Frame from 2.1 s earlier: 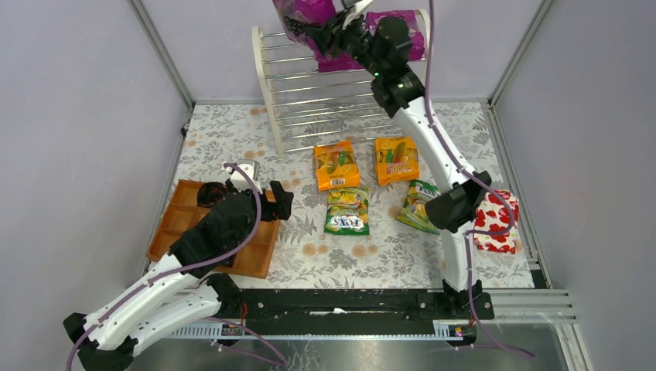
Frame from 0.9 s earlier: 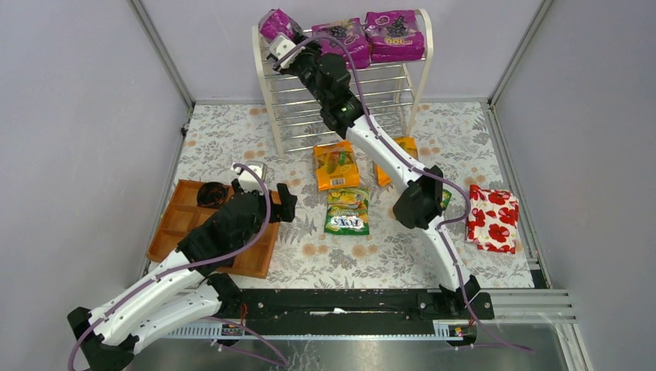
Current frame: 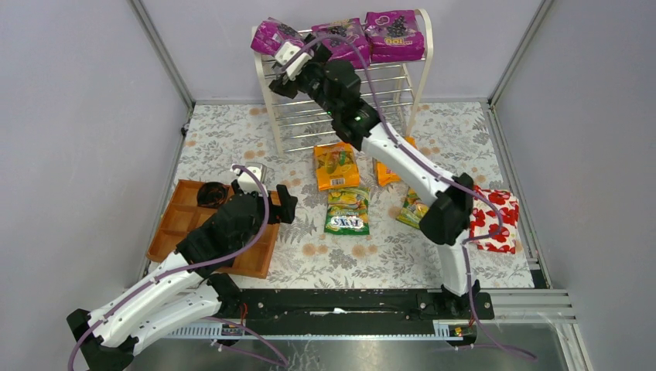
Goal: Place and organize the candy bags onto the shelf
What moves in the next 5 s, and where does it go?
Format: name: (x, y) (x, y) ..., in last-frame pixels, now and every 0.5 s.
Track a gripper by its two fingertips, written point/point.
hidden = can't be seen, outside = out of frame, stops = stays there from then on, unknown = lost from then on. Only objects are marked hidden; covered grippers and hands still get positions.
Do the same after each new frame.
robot's left gripper: (267, 194)/(296, 197) (266, 151)/(296, 151) (250, 42)/(278, 35) (260, 25)/(280, 20) (271, 46)/(274, 45) (283, 63)/(283, 63) (265, 60)/(285, 53) (231, 32)/(248, 25) (249, 36)/(261, 32) (255, 41)/(257, 40) (258, 50)/(258, 50)
robot's right gripper: (278, 70)/(300, 41) (326, 122)/(356, 105) (352, 172)/(379, 160) (364, 178)/(391, 165) (366, 179)/(394, 166) (361, 180)/(389, 167) (326, 144)/(352, 139) (300, 98)/(320, 98) (289, 71)/(310, 73) (288, 62)/(295, 62) (294, 52)/(297, 51)

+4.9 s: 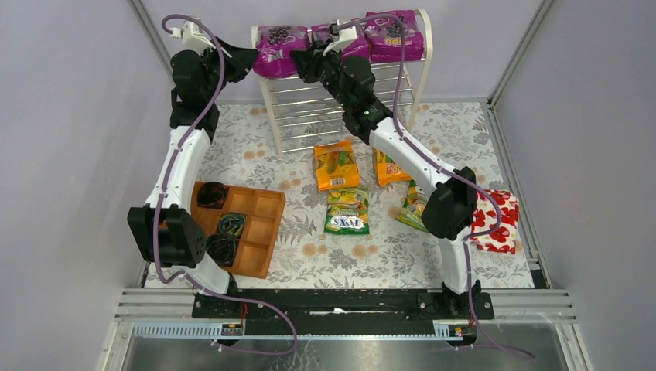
orange candy bag: (397, 160) (397, 160) (397, 160) (397, 160) (397, 160) (397, 160) (397, 161) (397, 163) (392, 172) (367, 187) (342, 205)
robot's left gripper: (257, 50)/(257, 50) (264, 53)/(265, 53) (244, 70)/(257, 63) (291, 157)/(312, 156) (308, 175)/(330, 180) (307, 175)/(329, 181) (308, 175)/(329, 182) (309, 176)/(330, 182) (313, 177)/(334, 182) (310, 172)/(329, 176) (309, 172)/(327, 172)
robot's right gripper: (291, 52)/(295, 51) (298, 52)/(308, 50) (309, 79)/(332, 70) (367, 187)/(393, 179) (399, 179)/(421, 189) (407, 163)/(418, 180) (405, 169)/(409, 178) (405, 171)/(406, 173) (403, 177)/(404, 178) (369, 183)/(370, 182) (350, 198)/(350, 198)

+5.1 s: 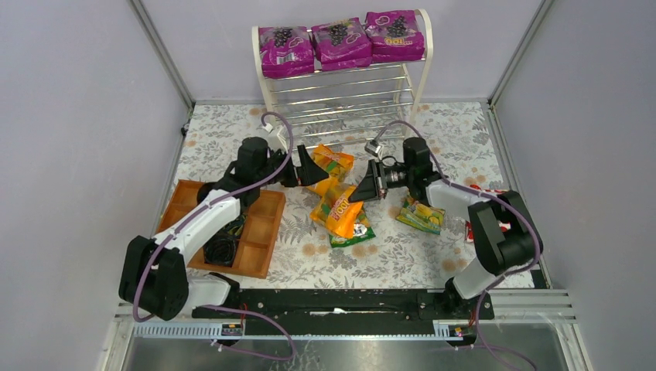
orange candy bag: (338, 208) (348, 204) (348, 206) (346, 205) (347, 205) (350, 203) (355, 199) (373, 172) (382, 113) (387, 88) (387, 83)
robot's left gripper: (309, 175)/(328, 174) (319, 205)/(337, 202) (321, 211)/(335, 207) (322, 215)/(334, 210) (324, 216)/(335, 212) (324, 216)/(338, 211) (313, 185)/(333, 187) (307, 179)/(329, 184) (301, 181)/(325, 192) (309, 188)/(333, 202) (309, 187)/(333, 203)
robot's right gripper: (349, 200)/(349, 200) (363, 186)/(369, 191) (365, 201)/(378, 212) (347, 202)/(358, 213) (343, 206)/(356, 216) (345, 206)/(353, 214) (359, 196)/(362, 205) (378, 174)/(378, 183) (388, 109)/(387, 117) (386, 86)/(385, 94) (385, 74)/(384, 84)

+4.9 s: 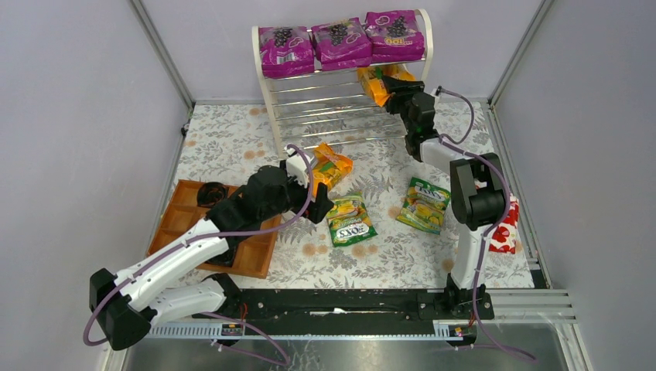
orange candy bag with barcode: (321, 170) (321, 170) (321, 170) (321, 170) (321, 170) (321, 170) (321, 170) (321, 170) (333, 174) (358, 183) (364, 184)
green candy bag: (348, 219) (348, 219) (348, 219) (348, 219) (348, 219) (348, 219) (348, 219) (348, 220) (350, 225) (353, 232) (353, 233)
robot's left gripper: (309, 187)/(333, 203) (308, 187)/(333, 203) (308, 187)/(333, 203) (308, 186)/(333, 202) (309, 190)/(334, 204) (299, 197)/(326, 200) (271, 179)/(289, 164) (284, 175)/(293, 166) (307, 177)/(308, 177) (345, 198)/(345, 198) (350, 196)/(350, 196)
robot's right gripper: (384, 76)/(383, 86) (387, 72)/(386, 84) (388, 76)/(388, 94) (388, 99)/(395, 119) (346, 172)/(364, 178) (346, 170)/(361, 179) (349, 187)/(361, 197) (353, 190)/(365, 197) (354, 194)/(367, 202) (370, 199)/(380, 214) (366, 174)/(377, 191)

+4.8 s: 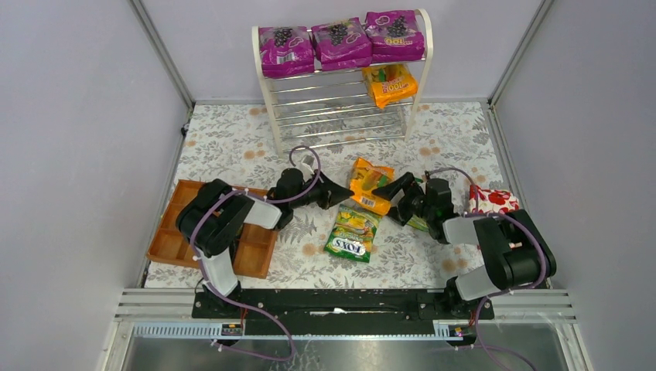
orange candy bag with barcode: (371, 185) (349, 182) (357, 182) (363, 183) (364, 183) (364, 183) (360, 168) (349, 126) (342, 98) (340, 90) (339, 84)
robot's left gripper: (354, 192)/(354, 192) (348, 201)/(348, 201) (353, 200)/(353, 200) (363, 198)/(363, 198) (363, 196)/(363, 196) (350, 198)/(351, 190) (301, 163)/(312, 159) (281, 168)/(301, 170) (279, 170)/(301, 174) (285, 175)/(308, 182) (276, 174)/(302, 180)
robot's right gripper: (373, 191)/(381, 209) (361, 162)/(376, 174) (376, 185)/(387, 203) (366, 180)/(370, 199) (368, 177)/(369, 192) (368, 178)/(370, 190) (369, 172)/(370, 184) (354, 118)/(356, 129) (342, 91)/(344, 102) (336, 77)/(338, 88) (336, 76)/(339, 87)

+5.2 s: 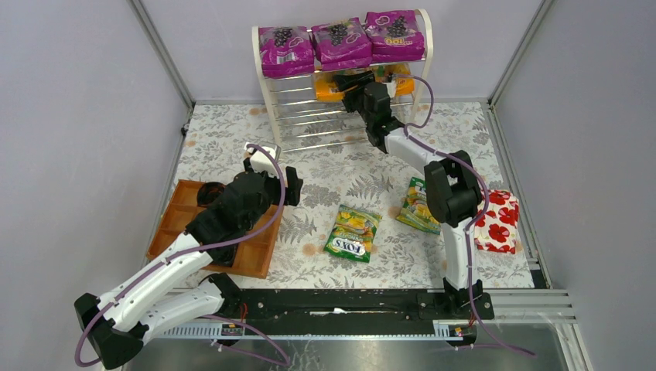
green candy bag: (353, 233) (353, 233) (353, 233) (353, 233) (353, 233) (353, 233) (353, 233) (353, 233) (353, 233) (350, 233) (343, 217)
robot's left gripper: (276, 174)/(302, 180) (276, 174)/(301, 180) (276, 174)/(302, 180) (276, 174)/(302, 180) (276, 174)/(302, 180) (276, 174)/(303, 180) (278, 175)/(306, 182) (295, 186)/(321, 189) (321, 236)/(339, 234) (331, 239)/(346, 235) (319, 234)/(339, 231)
robot's right gripper: (335, 77)/(339, 89) (341, 84)/(350, 103) (345, 96)/(354, 113) (347, 97)/(353, 106) (353, 90)/(360, 99) (351, 94)/(367, 110) (370, 111)/(394, 122) (347, 161)/(368, 161) (361, 215)/(381, 217) (358, 216)/(371, 221) (329, 177)/(343, 182)

